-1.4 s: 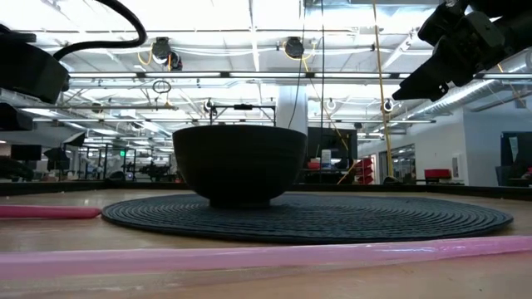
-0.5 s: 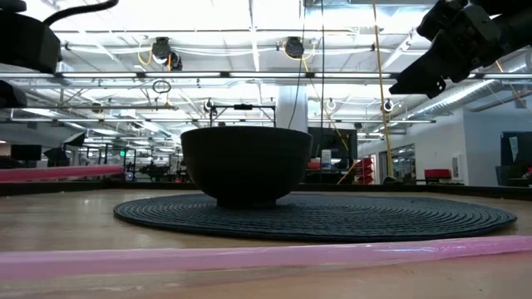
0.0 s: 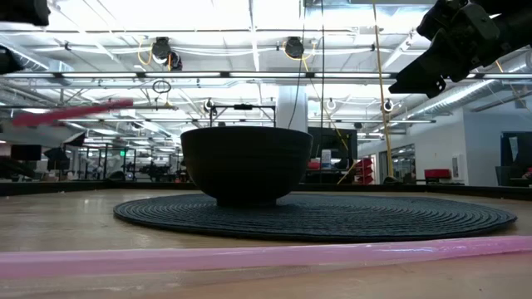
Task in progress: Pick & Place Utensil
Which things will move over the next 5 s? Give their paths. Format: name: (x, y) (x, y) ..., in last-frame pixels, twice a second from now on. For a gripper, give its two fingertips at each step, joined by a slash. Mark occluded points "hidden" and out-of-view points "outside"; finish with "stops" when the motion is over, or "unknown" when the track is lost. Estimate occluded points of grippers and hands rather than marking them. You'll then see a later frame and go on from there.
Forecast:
red-handled utensil: (25, 120) (53, 92) (82, 64) (114, 45) (152, 38) (180, 46) (208, 53) (229, 66) (238, 86) (248, 106) (254, 120)
robot's left gripper: outside (61, 84)/(61, 83) (94, 44)/(94, 44) (116, 48)/(116, 48) (157, 39)/(157, 39) (198, 47)/(198, 47) (220, 55)/(219, 54) (236, 68)/(236, 67) (259, 95)/(259, 94) (258, 116)/(259, 116) (255, 123)/(256, 123)
robot's right gripper: (398, 83)/(393, 94) (398, 83)/(393, 94) (398, 83)/(393, 94) (397, 81)/(392, 93) (397, 81)/(392, 93) (398, 81)/(393, 93) (401, 99)/(396, 109) (395, 89)/(390, 100) stops

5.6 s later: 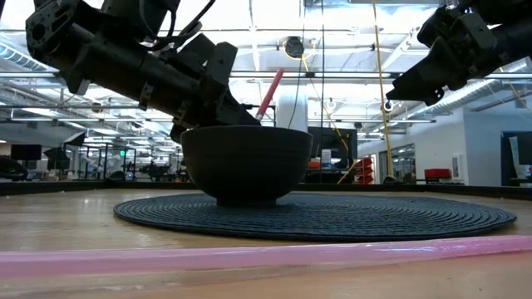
red-handled utensil: (256, 122) (263, 133) (271, 139) (287, 146) stops
robot's left gripper: (256, 129)/(257, 128) (265, 144)/(267, 143) (266, 145)/(270, 143) (265, 146)/(273, 142) (270, 134)/(278, 129) (277, 94)/(284, 89) (257, 41)/(260, 36) (220, 44)/(219, 38) (212, 48)/(211, 42) (213, 43)/(212, 37) (212, 37)/(210, 30)
robot's right gripper: (395, 89)/(390, 100) (396, 91)/(391, 101) (396, 91)/(391, 102) (396, 91)/(391, 102) (396, 91)/(391, 102) (396, 90)/(391, 101) (402, 47)/(390, 62) outside/(415, 13) outside/(452, 5) outside outside

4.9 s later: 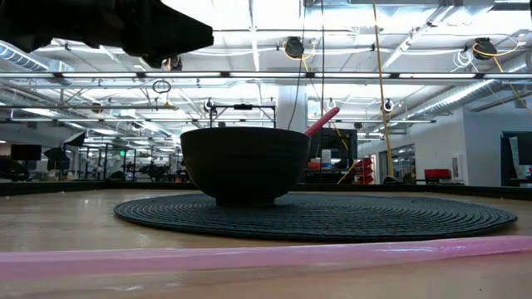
robot's right gripper: outside outside outside/(497, 39) outside outside outside outside outside outside outside outside

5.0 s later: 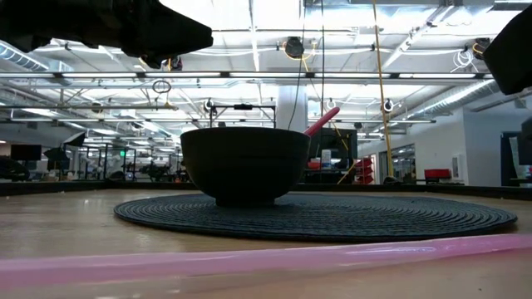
wrapped pink straw: (266, 259) (266, 259) (266, 261) (266, 274) (265, 269) (264, 268) (264, 268) (263, 266) stops

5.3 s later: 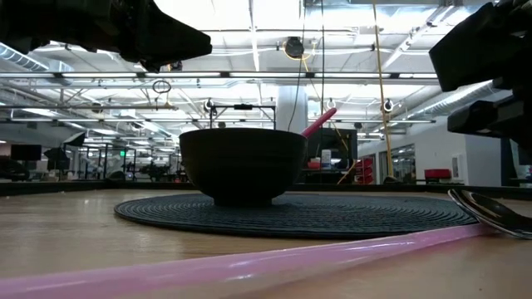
lavender-handled spoon: (524, 220) (517, 195) (513, 182) (502, 179) (445, 136) (410, 107) (386, 84) (347, 76) (332, 80) (298, 76) (271, 110)
robot's left gripper: (210, 46)/(209, 40) (210, 46)/(209, 40) (210, 46)/(209, 40) (210, 46)/(209, 40) (210, 46)/(209, 40) (210, 47)/(209, 41) (210, 48)/(208, 42) (196, 41)/(197, 36) (161, 24)/(158, 16) stops
robot's right gripper: outside outside (527, 204)/(517, 202) (501, 198)/(495, 196) (436, 148)/(433, 146) (404, 118)/(402, 116) (391, 96)/(389, 95) (354, 86)/(351, 85) (337, 90)/(335, 89) (304, 85)/(303, 84) (277, 119)/(274, 117)

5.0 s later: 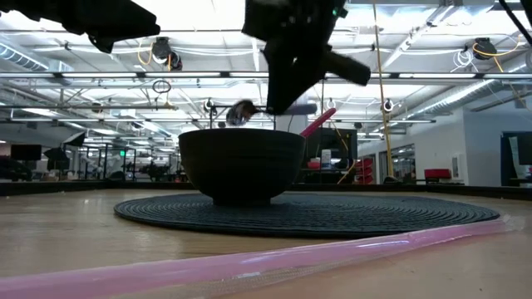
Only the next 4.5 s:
lavender-handled spoon: (271, 110) (266, 118) (269, 123) (273, 125) (275, 126) (275, 128) (276, 132) (278, 138) (281, 145) (278, 150)
robot's right gripper: (277, 119)/(274, 117) (269, 128)/(266, 126) (277, 133)/(274, 131) (277, 133)/(274, 131) (278, 137)/(275, 135) (280, 139)/(277, 137) (283, 137)/(278, 134) (281, 153)/(277, 150) (282, 154)/(276, 150) (277, 151)/(266, 141)

